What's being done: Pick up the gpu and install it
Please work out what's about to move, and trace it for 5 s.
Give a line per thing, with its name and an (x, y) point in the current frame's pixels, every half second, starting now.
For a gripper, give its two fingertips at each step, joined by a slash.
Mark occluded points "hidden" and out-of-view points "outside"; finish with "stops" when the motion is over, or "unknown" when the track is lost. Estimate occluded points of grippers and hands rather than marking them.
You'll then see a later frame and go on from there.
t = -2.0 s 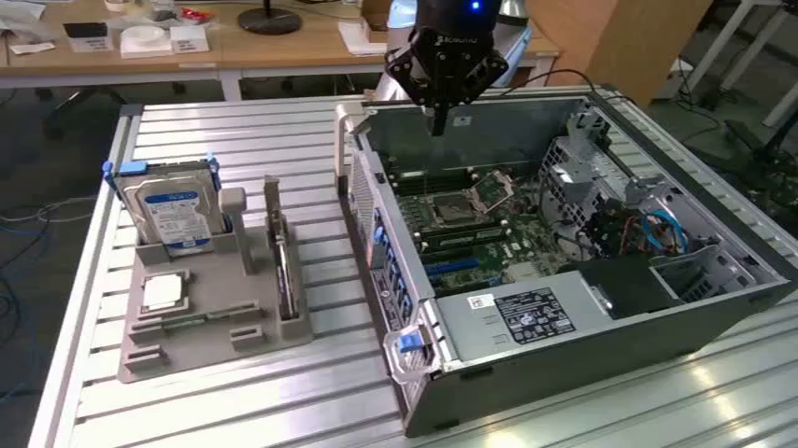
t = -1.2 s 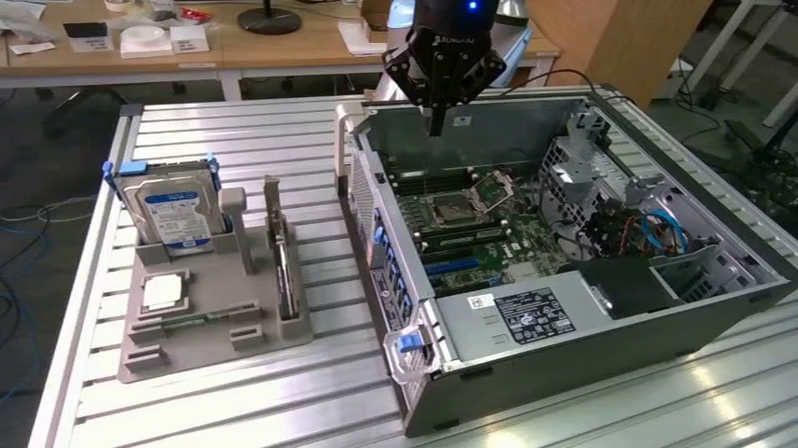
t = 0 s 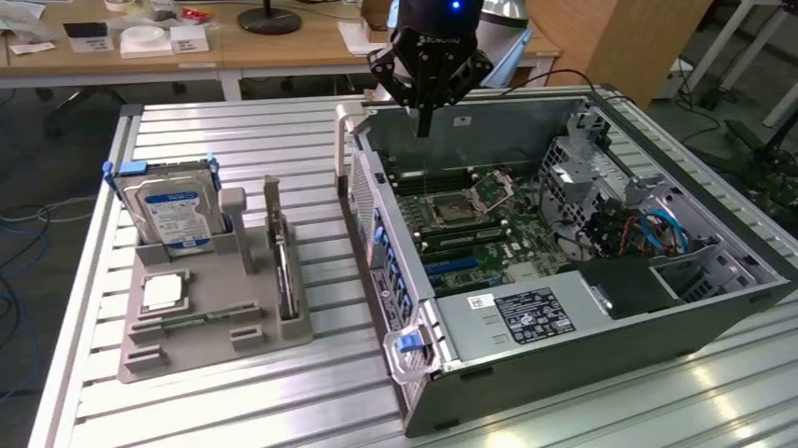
gripper: (420, 134)/(420, 134) (415, 135)/(414, 135) (410, 135)/(409, 135) (404, 135)/(404, 136) (400, 136)/(399, 136) (395, 136)/(395, 136) (390, 137)/(390, 137) (385, 137)/(385, 137) (380, 138)/(380, 138) (376, 138)/(375, 138) (371, 138)/(370, 138)

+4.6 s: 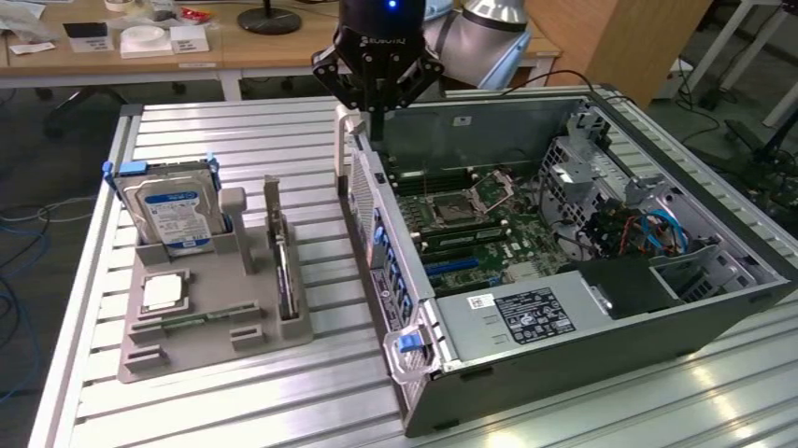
gripper: (375, 138)/(374, 138) (370, 138)/(369, 138) (365, 139)/(364, 139) (358, 139)/(358, 139) (352, 140)/(351, 140) (348, 140)/(348, 140) (344, 141)/(343, 141) (339, 141)/(339, 141) (329, 142)/(329, 142) (320, 143)/(319, 143) (311, 144)/(311, 144)

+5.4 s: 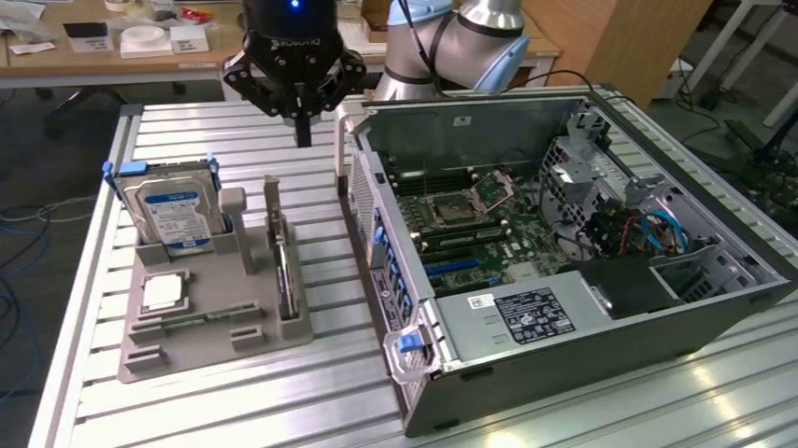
gripper: (304, 144)/(304, 144) (296, 145)/(296, 145) (288, 146)/(287, 146) (279, 147)/(279, 147) (270, 147)/(269, 147) (260, 148)/(260, 148) (249, 149)/(249, 149) (238, 151)/(238, 151) stops

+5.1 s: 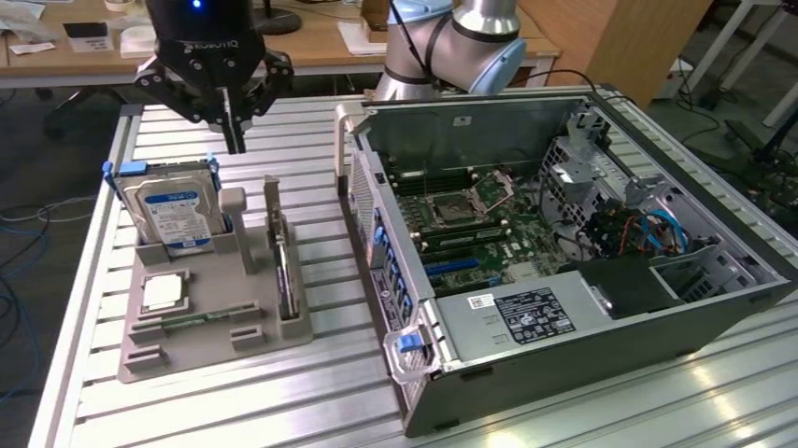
gripper: (237, 151)/(237, 151) (247, 149)/(227, 152) (256, 147)/(217, 152) (264, 145)/(207, 151) (265, 151)/(209, 157) (268, 158)/(212, 164) (272, 168)/(216, 175) (276, 178)/(221, 185) (279, 185)/(225, 192) (282, 191)/(228, 199) (285, 196)/(233, 203)

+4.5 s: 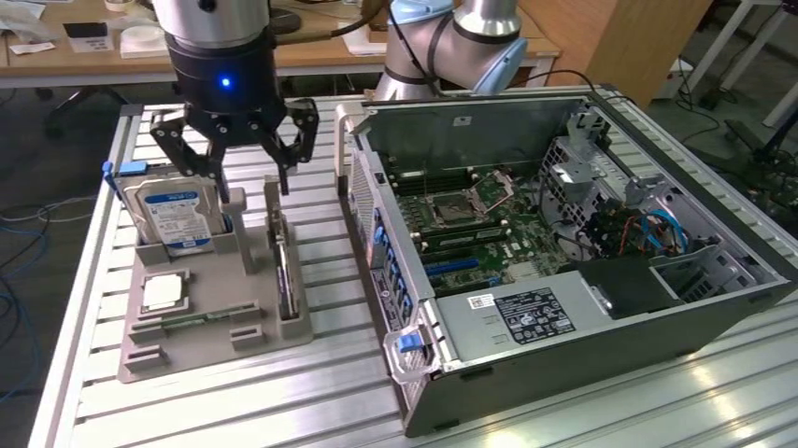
gripper: (282, 191)/(228, 199) (285, 196)/(233, 203) (287, 202)/(235, 209) (288, 205)/(236, 212) (288, 207)/(237, 214) (289, 210)/(238, 217) (290, 216)/(239, 224) (294, 220)/(237, 228) (295, 225)/(239, 233) (296, 230)/(241, 238) (297, 235)/(243, 242)

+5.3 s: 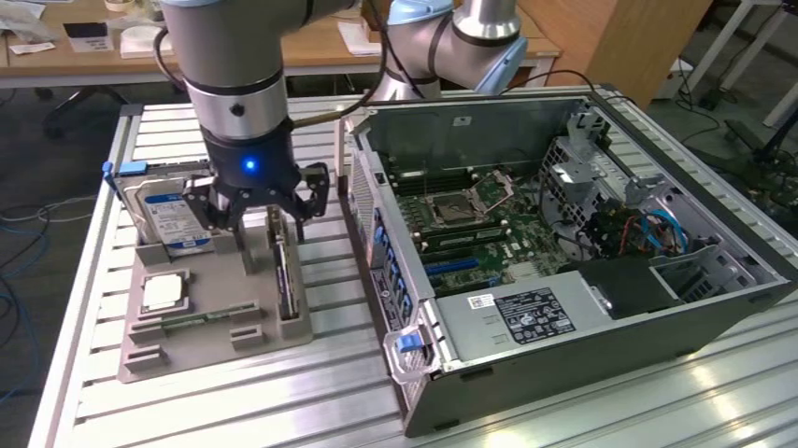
gripper: (298, 238)/(244, 245) (298, 244)/(245, 250) (299, 250)/(246, 256) (300, 254)/(248, 261) (303, 258)/(252, 265) (303, 262)/(253, 269) (304, 266)/(254, 273) (304, 270)/(255, 278) stops

